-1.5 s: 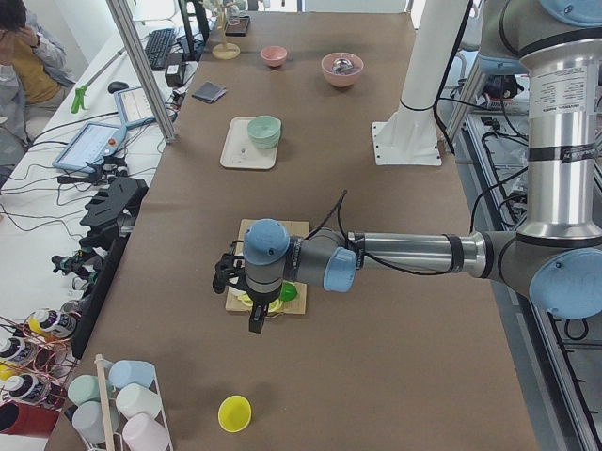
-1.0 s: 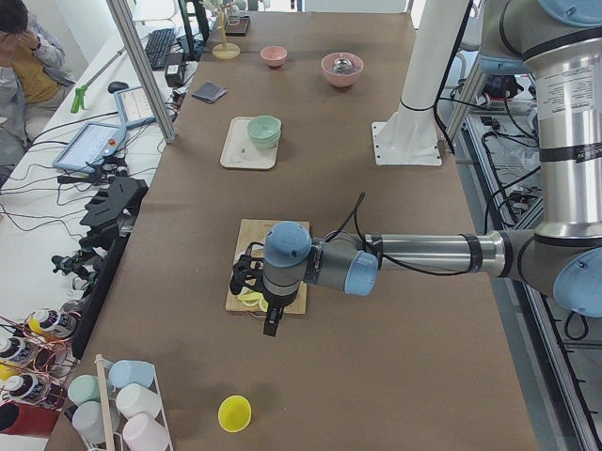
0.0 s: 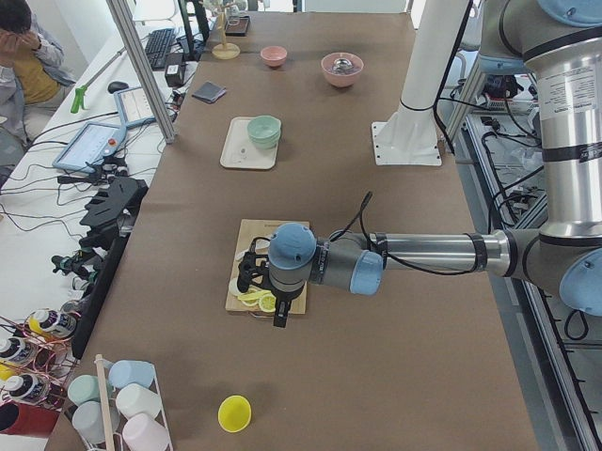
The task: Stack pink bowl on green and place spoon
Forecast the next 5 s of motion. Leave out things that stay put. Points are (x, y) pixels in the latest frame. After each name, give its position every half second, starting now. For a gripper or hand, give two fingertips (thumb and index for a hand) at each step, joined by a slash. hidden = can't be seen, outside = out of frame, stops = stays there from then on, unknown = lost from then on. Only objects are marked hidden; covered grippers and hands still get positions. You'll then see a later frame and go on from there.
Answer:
small pink bowl: (274, 56) (274, 56) (274, 56) (274, 56) (274, 56) (273, 59) (269, 68) (265, 77) (269, 88) (276, 100) (278, 107)
white spoon: (257, 246) (257, 246) (257, 246) (257, 246) (257, 246) (257, 246) (257, 246) (257, 246) (257, 246) (257, 246) (253, 230)
left gripper: (279, 327)/(280, 319) (277, 313)/(277, 305) (274, 298)/(274, 291) (271, 284)/(271, 277) (270, 280)/(270, 274) (269, 276)/(269, 269) (264, 267)/(263, 259) (259, 258)/(257, 249) (257, 254)/(255, 246) (256, 251)/(254, 246) (252, 235)/(251, 231)
right gripper: outside outside outside (274, 42)/(274, 39) (276, 49)/(276, 45) (277, 56)/(277, 52) (274, 65)/(274, 61) (271, 74)/(272, 70) (275, 84)/(276, 80) (281, 95)/(282, 92) (283, 103)/(284, 99)

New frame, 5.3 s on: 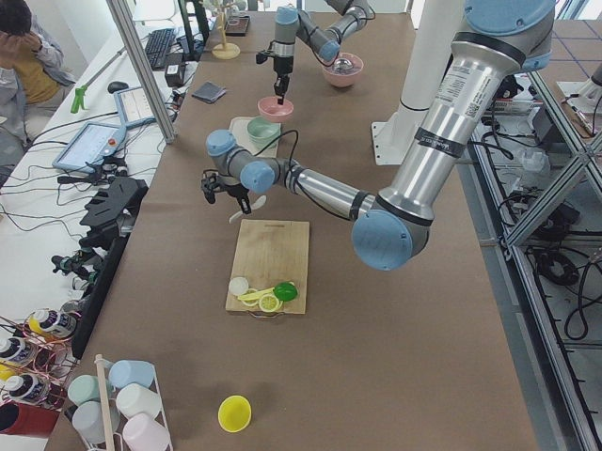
small pink bowl: (276, 109) hidden hidden hidden hidden (262, 125) stops
white spoon: (248, 209) (252, 183) (256, 157) (257, 139) (254, 130) (252, 121) (257, 128) (261, 133) stops
left gripper: (247, 213)/(246, 210) (255, 188)/(254, 184) (263, 162)/(261, 158) (265, 144)/(263, 140) (261, 133)/(259, 129) (256, 123)/(255, 119) (260, 131)/(258, 126) (261, 155)/(259, 148) (258, 215)/(258, 208) (255, 272)/(257, 265) (255, 312)/(259, 305)
right gripper: (280, 104)/(281, 101) (275, 109)/(276, 105) (271, 113)/(272, 109) (266, 103)/(268, 99) (263, 76)/(267, 73) (259, 49)/(265, 46) (258, 44)/(265, 41) (260, 38)/(266, 36) (267, 28)/(270, 26) (274, 21)/(274, 18) (279, 20)/(278, 17)
hand on the left: (5, 39)/(16, 35) (4, 39)/(15, 34) (3, 39)/(13, 34) (3, 38)/(13, 33) (3, 37)/(13, 32) (4, 36)/(14, 31) (3, 35)/(14, 30) (3, 37)/(12, 32) (3, 44)/(5, 39) (3, 53)/(1, 48) (3, 59)/(0, 56)
hand on the right: (28, 35)/(20, 36) (29, 35)/(20, 36) (30, 36)/(20, 36) (30, 35)/(20, 36) (29, 34)/(20, 34) (28, 33)/(20, 33) (28, 32)/(20, 33) (30, 33)/(22, 34) (35, 37)/(30, 40) (38, 42)/(34, 46) (35, 45)/(30, 50)

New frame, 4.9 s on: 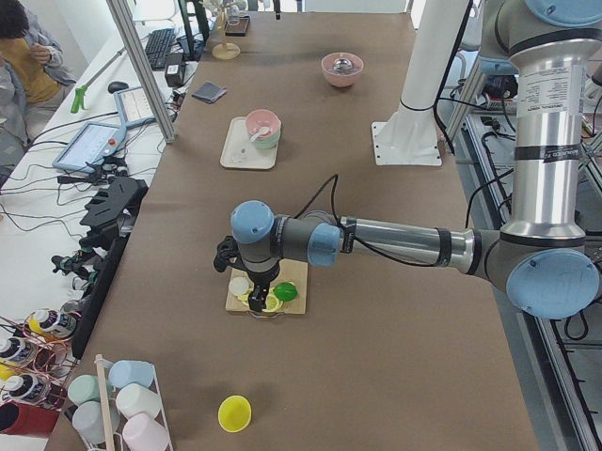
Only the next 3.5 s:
left gripper: (255, 311)/(259, 304) (258, 314)/(261, 308) (261, 316)/(265, 310) (266, 315)/(269, 308) (271, 314)/(273, 307) stops
hand on the left: (3, 60)/(0, 56) (3, 57)/(1, 52) (4, 53)/(2, 48) (4, 48)/(7, 44) (4, 43)/(11, 39) (4, 40)/(14, 36) stops
hand on the right: (35, 45)/(30, 50) (36, 46)/(32, 50) (37, 44)/(32, 49) (36, 37)/(30, 42) (35, 30)/(27, 36) (33, 28)/(25, 34) (30, 31)/(23, 35) (28, 33)/(22, 36)

